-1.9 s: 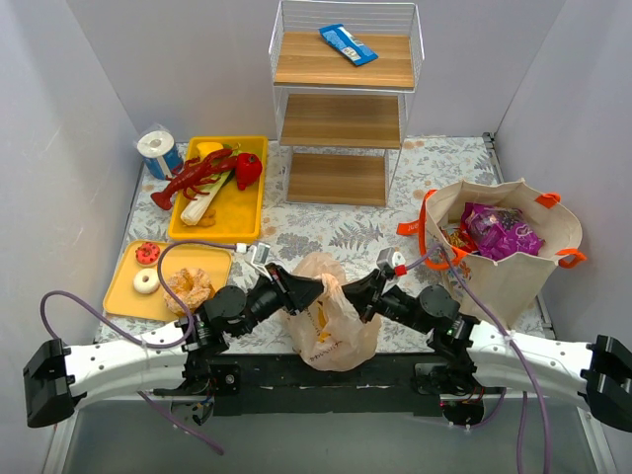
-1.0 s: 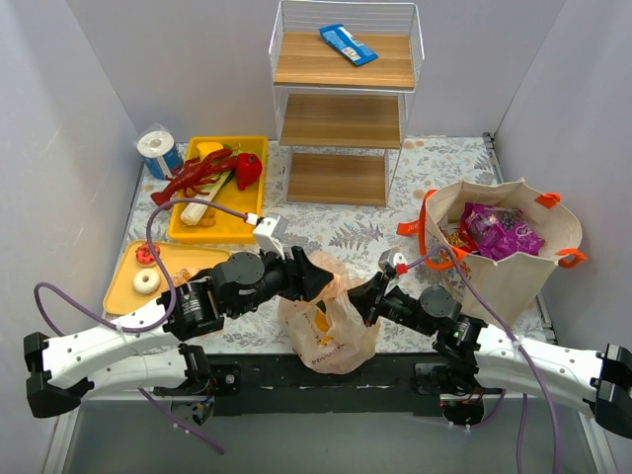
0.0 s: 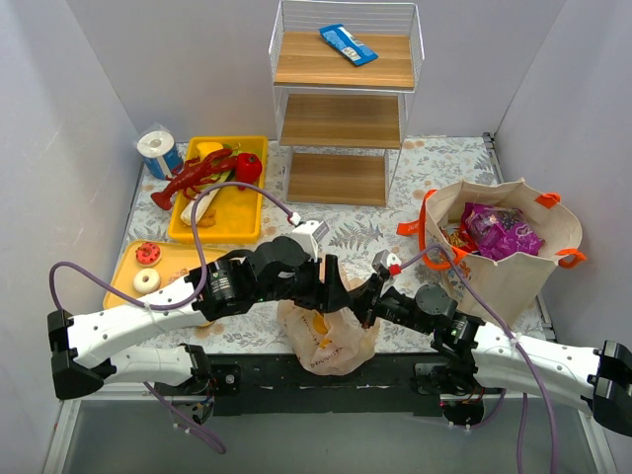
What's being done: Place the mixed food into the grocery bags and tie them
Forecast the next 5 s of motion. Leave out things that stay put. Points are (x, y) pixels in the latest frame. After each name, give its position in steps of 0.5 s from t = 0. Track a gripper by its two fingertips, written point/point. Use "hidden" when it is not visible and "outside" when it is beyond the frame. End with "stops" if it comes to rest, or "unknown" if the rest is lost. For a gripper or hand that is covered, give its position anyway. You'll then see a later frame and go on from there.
robot's left gripper: (331, 294)/(351, 299) (324, 295)/(345, 300) (325, 301)/(340, 303) (331, 303)/(333, 303) (323, 305)/(324, 305) (316, 306)/(317, 307) (322, 316)/(322, 317) (324, 318)/(324, 320) (325, 320)/(325, 321) (327, 318)/(327, 319) (311, 277)/(322, 294)
robot's right gripper: (330, 299)/(330, 299) (328, 302)/(328, 302) (328, 304)/(328, 304) (331, 304)/(332, 303) (327, 300)/(327, 299) (330, 324)/(333, 318) (344, 301)/(346, 297) (331, 322)/(331, 318) (326, 330)/(326, 320) (324, 324)/(324, 324) (333, 316)/(333, 316)

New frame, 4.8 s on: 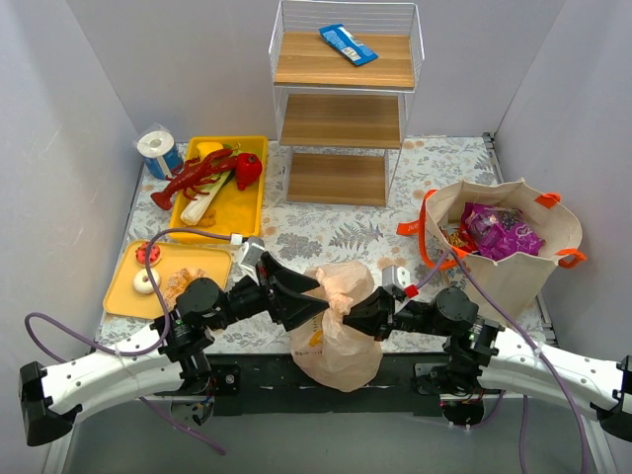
peach plastic grocery bag: (336, 327) (336, 327) (338, 325) (340, 323) (339, 304) (337, 290) (334, 282) stops
robot's left gripper: (319, 282)/(329, 301) (317, 291)/(324, 300) (325, 296)/(333, 306) (342, 290)/(344, 293) (314, 263)/(315, 264) (303, 268)/(305, 269) (293, 275)/(295, 276) (286, 277)/(287, 277) (278, 266)/(305, 279) (286, 277)/(308, 286) (288, 283)/(306, 290)
robot's right gripper: (333, 317)/(333, 317) (335, 316)/(335, 316) (343, 310)/(343, 310) (344, 313)/(344, 313) (354, 279)/(354, 279) (369, 258)/(369, 258) (379, 246)/(379, 246) (386, 246)/(386, 246) (381, 255)/(381, 255) stops

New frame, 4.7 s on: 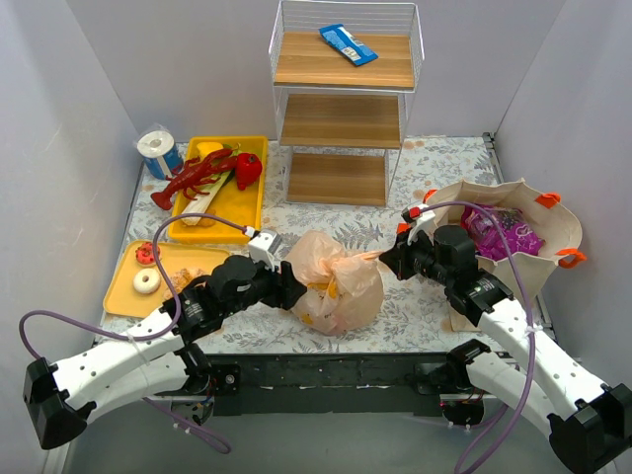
peach plastic grocery bag: (333, 282) (333, 282) (333, 282) (332, 276) (328, 268) (330, 266) (326, 266) (322, 273) (323, 274) (323, 275) (323, 267)
robot's left gripper: (289, 280)/(306, 286) (288, 283)/(304, 289) (300, 290)/(306, 292) (300, 278)/(302, 278) (297, 279)/(299, 279) (295, 281)/(296, 281) (289, 287)/(291, 287) (296, 297)/(298, 297) (297, 298)/(298, 298) (296, 297)/(298, 298) (290, 290)/(291, 291)
robot's right gripper: (380, 255)/(380, 255) (379, 256)/(379, 256) (379, 255)/(379, 255) (390, 224)/(390, 224) (391, 221)/(391, 221) (396, 217)/(396, 217) (447, 194)/(447, 194) (403, 206)/(408, 205) (362, 244)/(381, 246) (353, 235)/(368, 240) (349, 220)/(349, 220)

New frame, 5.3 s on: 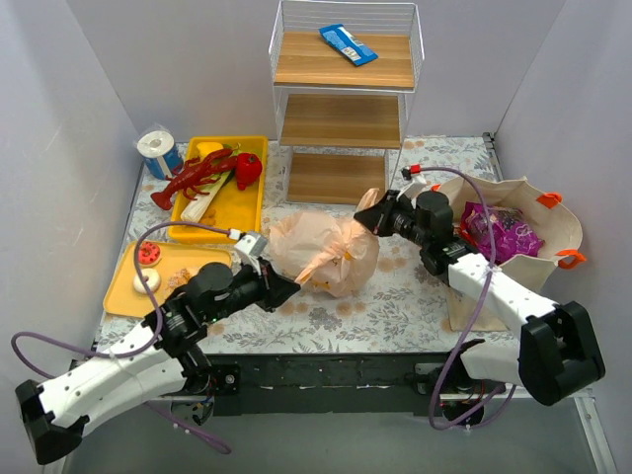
peach plastic grocery bag: (325, 251) (334, 255) (342, 247) (342, 248) (340, 251) (337, 257) (335, 257) (414, 233) (496, 209) (513, 213) (506, 220)
robot's left gripper: (299, 286)/(300, 287) (298, 293)/(310, 299) (265, 243)/(300, 252) (214, 193)/(245, 185) (211, 199)/(243, 193) (216, 200)/(247, 195) (216, 201)/(247, 196) (217, 201)/(248, 197) (220, 202)/(250, 198) (229, 205)/(257, 202) (237, 207)/(266, 206)
robot's right gripper: (358, 213)/(358, 213) (371, 220)/(371, 220) (372, 201)/(397, 201) (327, 215)/(357, 205) (332, 235)/(363, 222) (332, 269)/(358, 254) (345, 260)/(345, 260) (424, 135)/(424, 135) (506, 201)/(506, 201) (531, 228)/(531, 228) (498, 232)/(533, 232)

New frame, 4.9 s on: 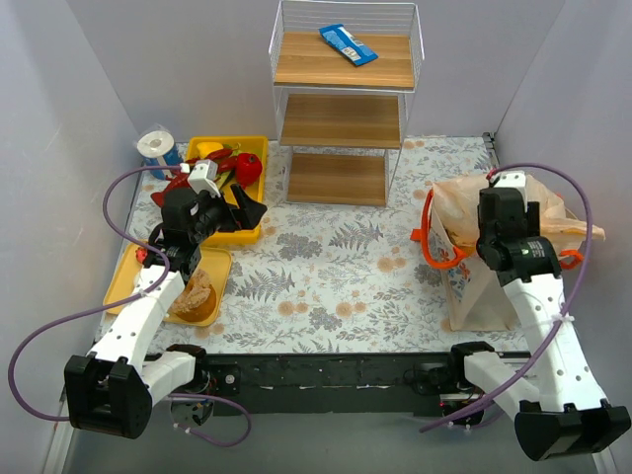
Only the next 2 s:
peach plastic grocery bag: (507, 219) (500, 223) (519, 236) (505, 235) (503, 235)
robot's left gripper: (237, 207)/(265, 206) (236, 206)/(265, 206) (235, 205)/(264, 205) (236, 206)/(266, 205) (197, 167)/(232, 158)
robot's right gripper: (502, 239)/(531, 239) (476, 172)/(517, 170) (479, 232)/(503, 239) (486, 184)/(524, 190) (471, 179)/(510, 177)

